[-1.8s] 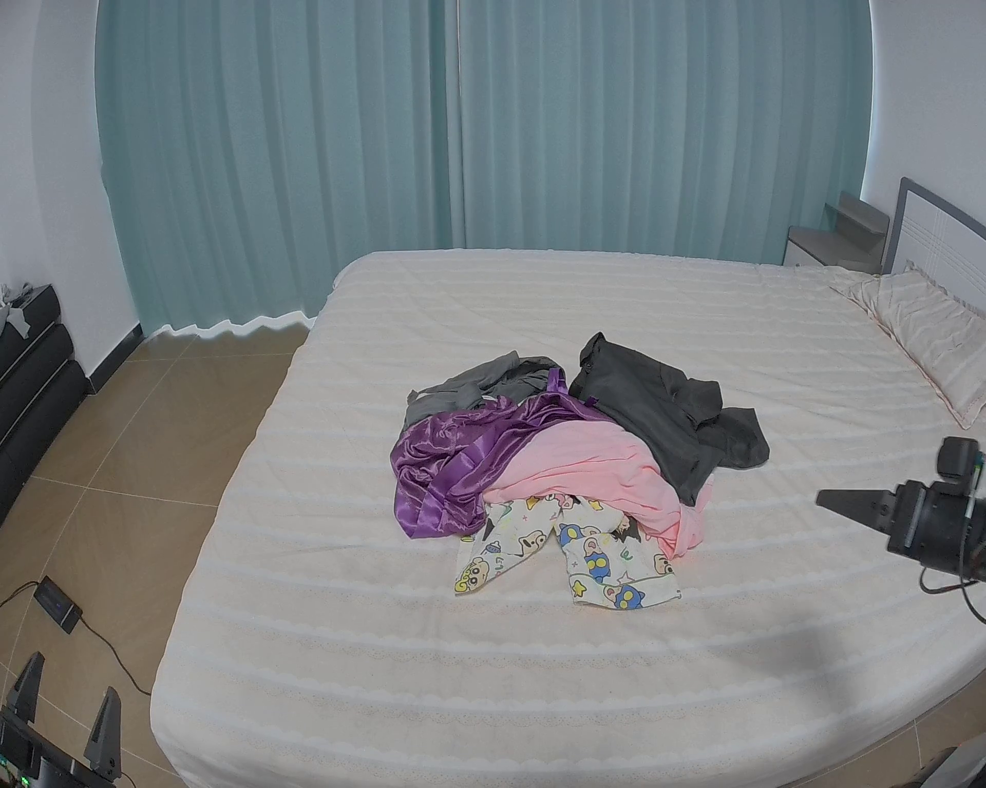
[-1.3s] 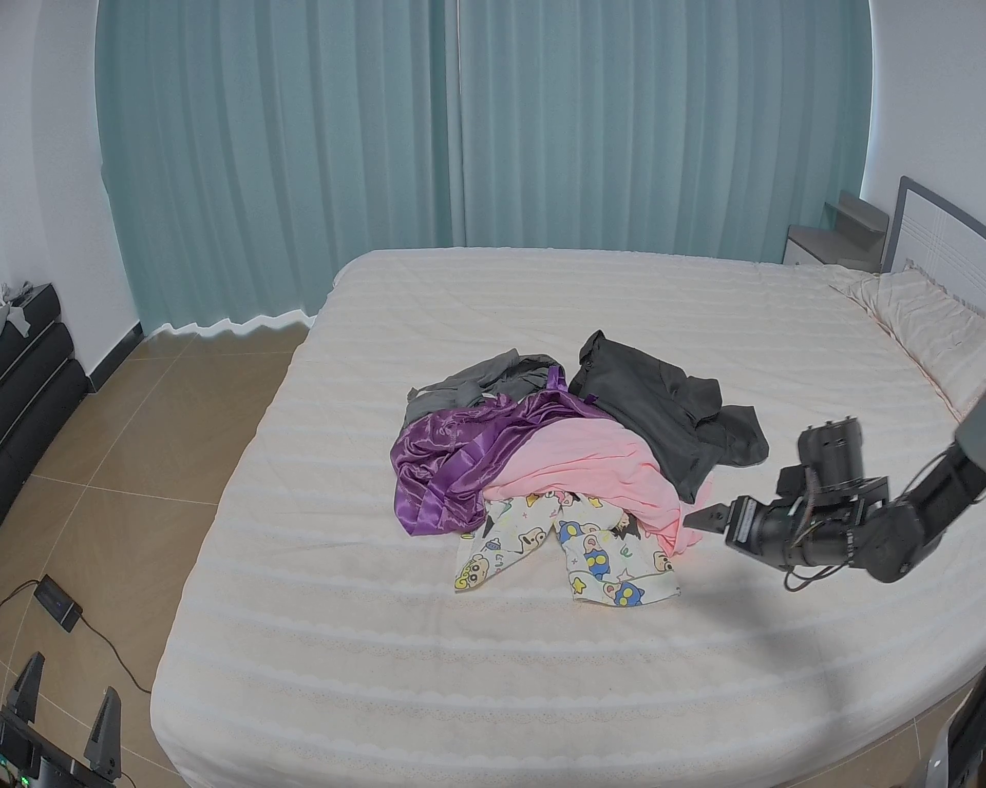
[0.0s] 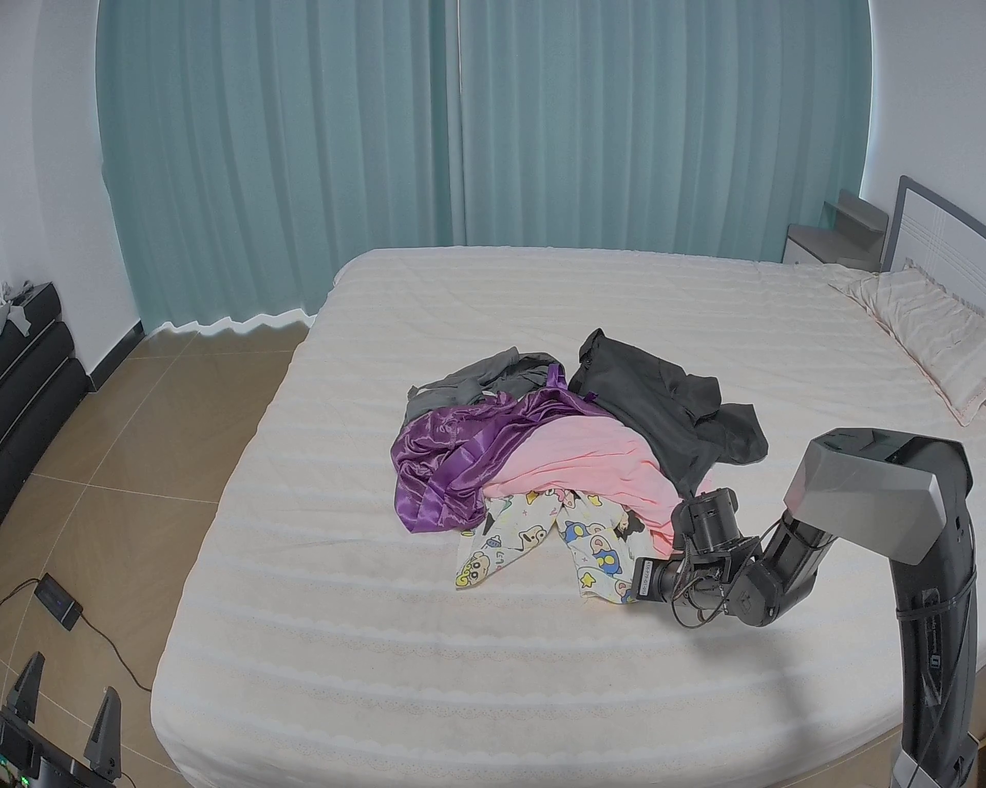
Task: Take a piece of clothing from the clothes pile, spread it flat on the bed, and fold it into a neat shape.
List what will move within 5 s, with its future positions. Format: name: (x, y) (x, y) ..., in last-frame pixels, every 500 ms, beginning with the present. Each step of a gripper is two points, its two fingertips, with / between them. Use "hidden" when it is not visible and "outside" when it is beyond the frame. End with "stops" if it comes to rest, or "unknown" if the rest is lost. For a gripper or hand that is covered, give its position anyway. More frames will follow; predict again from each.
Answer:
white cartoon-print pajama shirt: (569, 531) (575, 533) (593, 534) (626, 529) (694, 505) (709, 485) (709, 486) (709, 485) (709, 483) (699, 506) (671, 516)
robot's left gripper: (42, 655)/(111, 689) (42, 655)/(112, 690) (35, 642)/(101, 681) (27, 491)/(82, 543) (300, 487)/(382, 539) (459, 546)/(547, 581) (492, 560)/(572, 583) (484, 548)/(558, 565) (495, 555)/(556, 563) (505, 533)/(507, 533) (440, 472)/(443, 470)
robot's right gripper: (638, 579)/(641, 579) (657, 580)/(660, 580) (699, 564)/(702, 564) (762, 457)/(764, 458) (836, 335)/(837, 337) (844, 311)/(844, 314) (833, 298)/(833, 300) (831, 273)/(831, 276) (827, 273)/(827, 276) (821, 292)/(821, 295) (779, 388)/(781, 391)

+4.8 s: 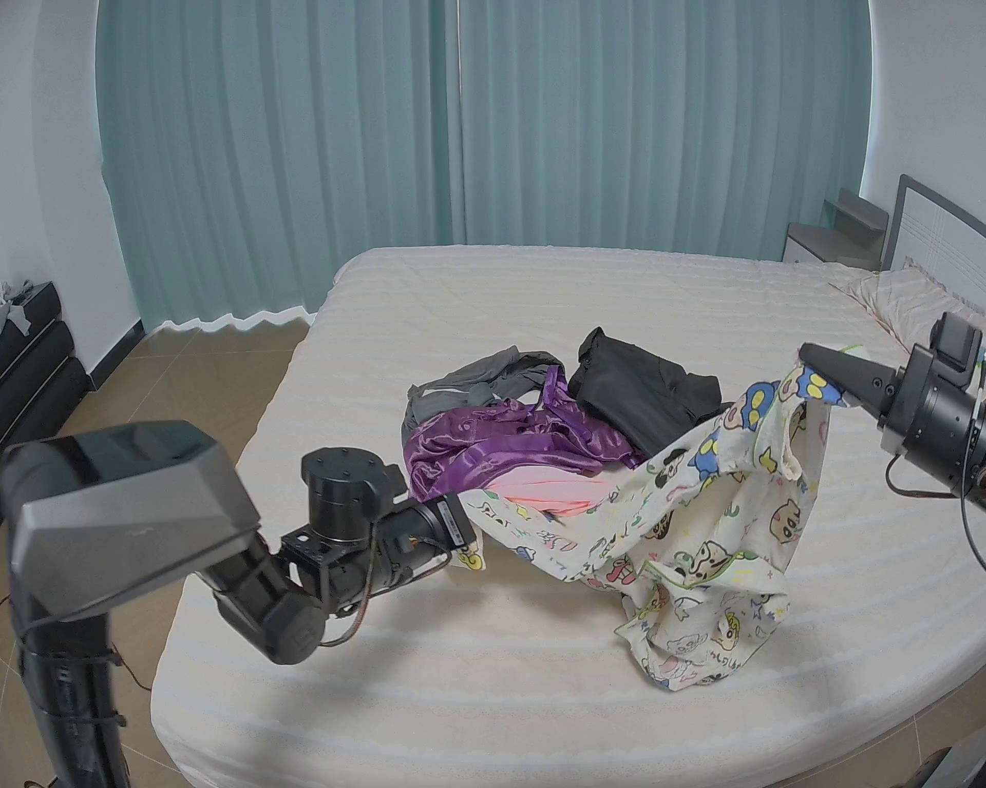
white cartoon-print pajama shirt: (690, 529) (641, 496) (568, 510) (533, 554) (524, 571) (521, 578) (515, 576) (506, 571) (496, 566) (483, 564) (470, 562)
robot's left gripper: (471, 500)/(474, 498) (440, 367)/(444, 365) (444, 223)/(447, 219) (490, 347)/(493, 343) (482, 418)/(484, 415) (510, 446)/(513, 443) (496, 463)/(498, 460) (502, 447)/(504, 444) (499, 439)/(501, 436) stops
robot's right gripper: (803, 353)/(804, 356) (756, 308)/(757, 312) (747, 154)/(748, 159) (634, 332)/(636, 336) (661, 443)/(663, 446) (654, 451)/(655, 454) (652, 494)/(654, 496) (654, 489)/(656, 492) (661, 478)/(663, 481) (665, 475)/(666, 477) (666, 460)/(667, 463)

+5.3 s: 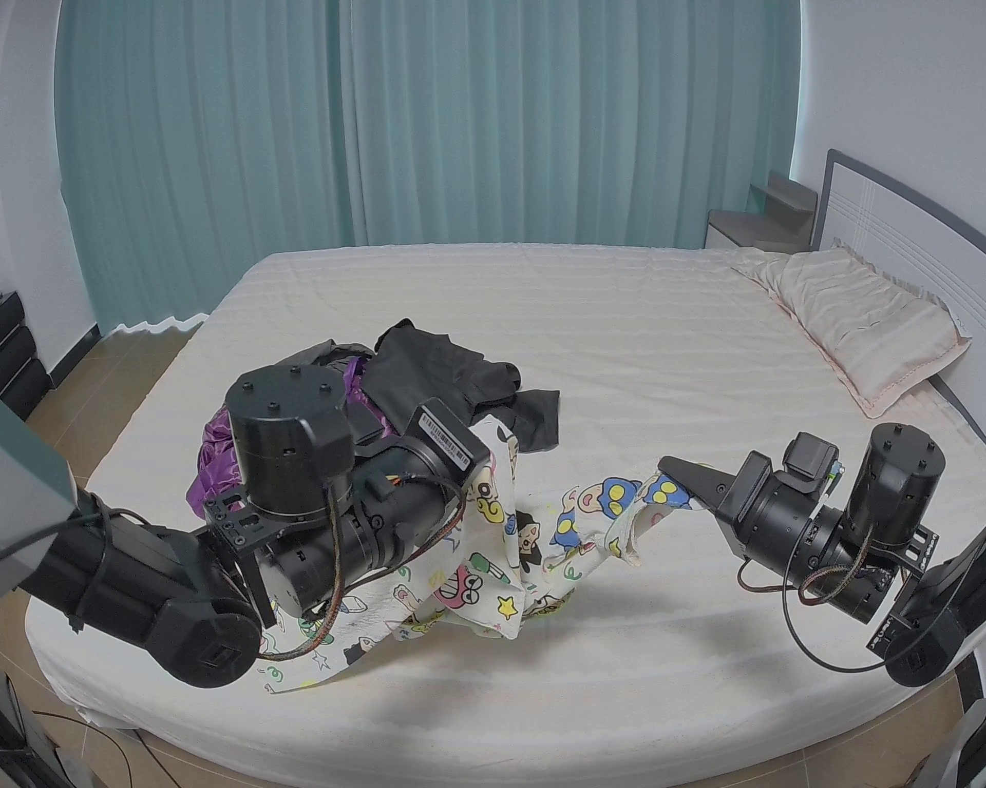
white cartoon-print pajama shirt: (462, 560) (459, 560) (465, 560) (475, 560) (496, 560) (532, 545) (545, 539) (539, 515) (528, 486) (527, 469) (524, 508)
robot's left gripper: (497, 433)/(499, 429) (494, 430)/(496, 427) (492, 429)/(495, 426) (494, 427)/(496, 423) (475, 425)/(477, 421) (416, 411)/(418, 407) (302, 343)/(304, 339) (229, 296)/(230, 291) (280, 341)/(282, 337) (310, 334)/(312, 331) (337, 353)/(340, 350)
robot's right gripper: (665, 463)/(666, 466) (671, 458)/(673, 461) (684, 448)/(686, 451) (702, 433)/(703, 436) (734, 419)/(735, 422) (778, 420)/(779, 422) (855, 366)/(855, 368) (896, 195)/(895, 200) (803, 181)/(804, 185) (760, 203)/(761, 207) (735, 233)/(736, 236)

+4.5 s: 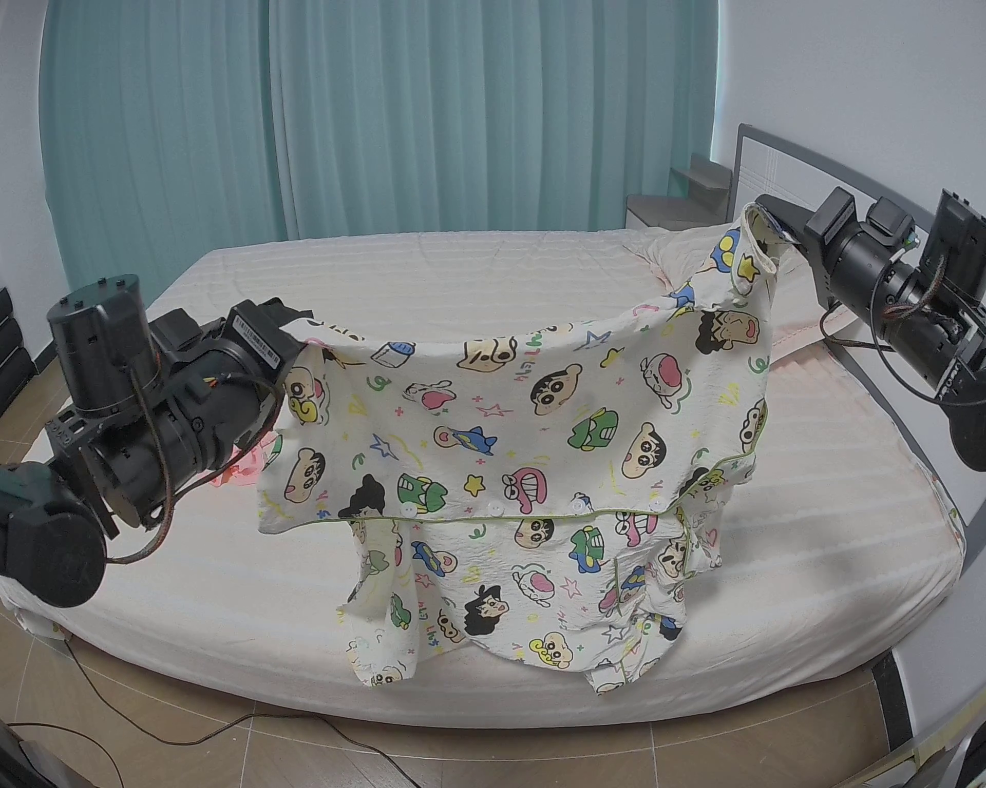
white cartoon-print pajama shirt: (527, 469) (524, 508) (533, 556) (538, 585) (540, 602) (541, 610) (538, 617) (538, 620) (535, 608) (532, 597) (532, 596)
robot's left gripper: (310, 334)/(312, 331) (337, 353)/(340, 350) (362, 398)/(364, 395) (383, 432)/(385, 429) (395, 453)/(397, 451) (391, 461)/(401, 451) (324, 468)/(365, 422) (310, 500)/(351, 455) (309, 549)/(346, 495) (318, 565)/(352, 507) (321, 571)/(355, 512)
robot's right gripper: (760, 203)/(761, 207) (735, 233)/(736, 236) (715, 294)/(717, 297) (705, 340)/(706, 343) (697, 384)/(698, 386) (686, 406)/(688, 409) (672, 379)/(706, 423) (688, 405)/(723, 449) (728, 502)/(767, 537) (744, 535)/(788, 559) (709, 570)/(764, 575)

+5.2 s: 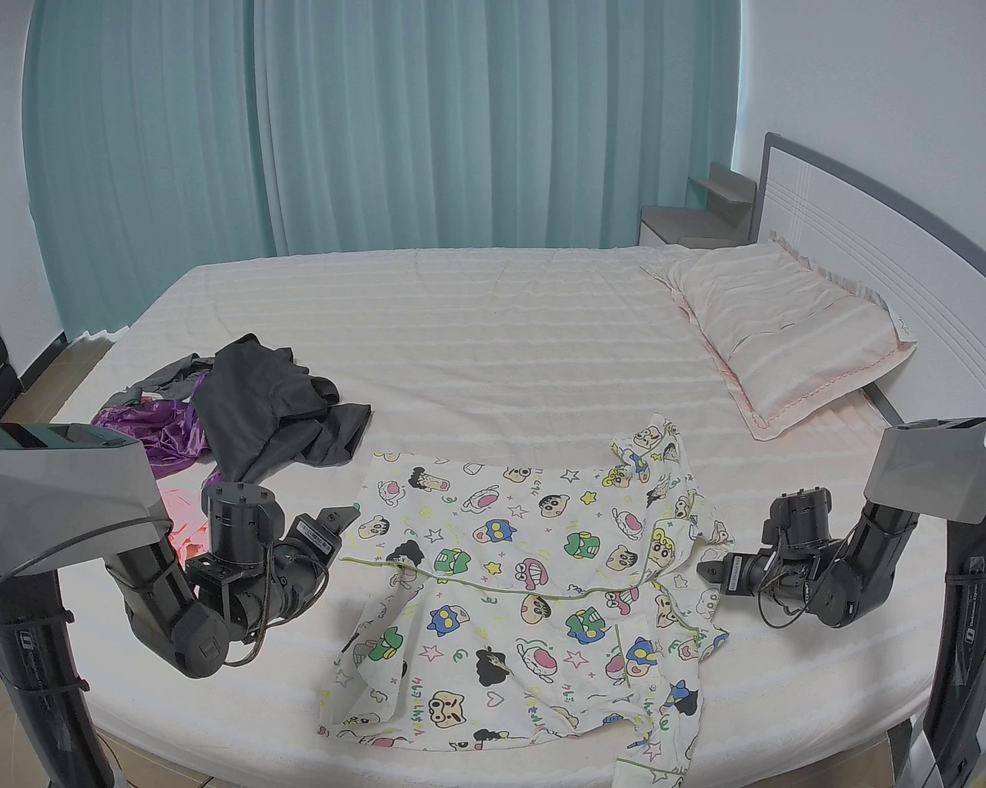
robot's left gripper: (321, 572)/(355, 514) (321, 577)/(356, 518) (323, 581)/(357, 524) (325, 585)/(360, 529) (325, 586)/(360, 530) stops
robot's right gripper: (703, 566)/(760, 571) (754, 556)/(806, 566) (714, 577)/(770, 578) (690, 573)/(747, 573) (697, 577)/(701, 578) (724, 570)/(726, 570) (725, 577)/(740, 581) (658, 567)/(713, 580) (621, 552)/(677, 569) (579, 573)/(638, 585) (561, 605)/(623, 611)

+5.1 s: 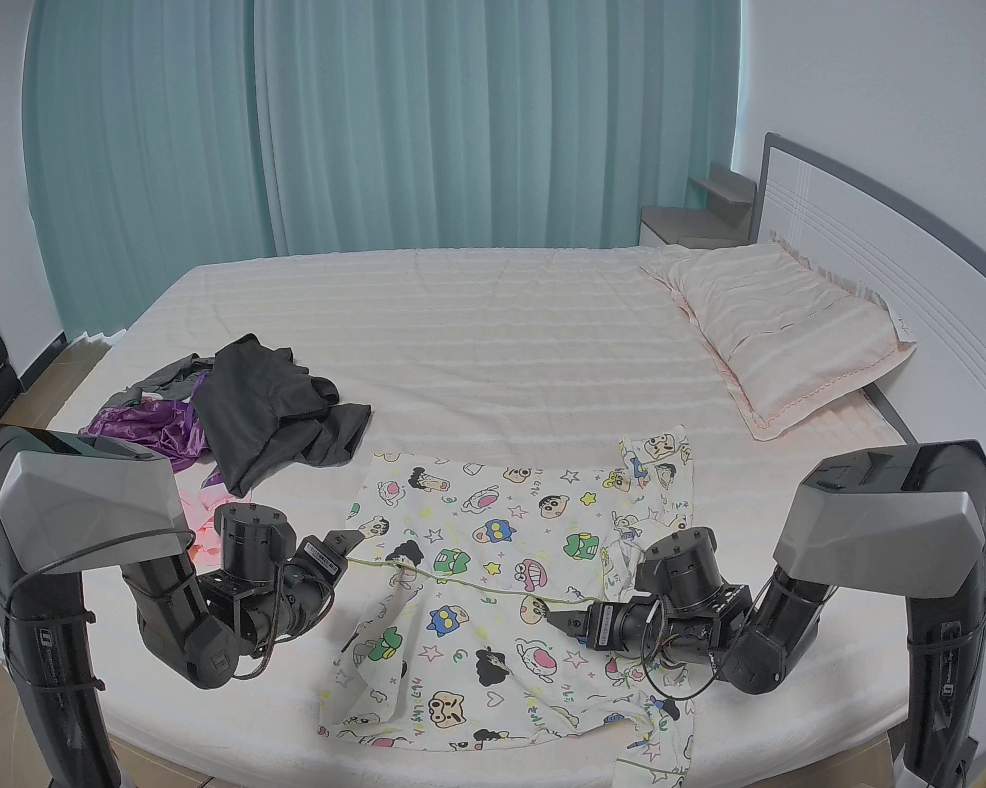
robot's right gripper: (554, 613)/(617, 618) (555, 580)/(620, 586) (625, 547)/(686, 563) (662, 573)/(717, 591) (678, 566)/(685, 568) (696, 511)/(698, 512) (704, 483)/(713, 488) (708, 487)/(754, 515) (692, 515)/(736, 538) (686, 547)/(700, 553) (736, 550)/(739, 551)

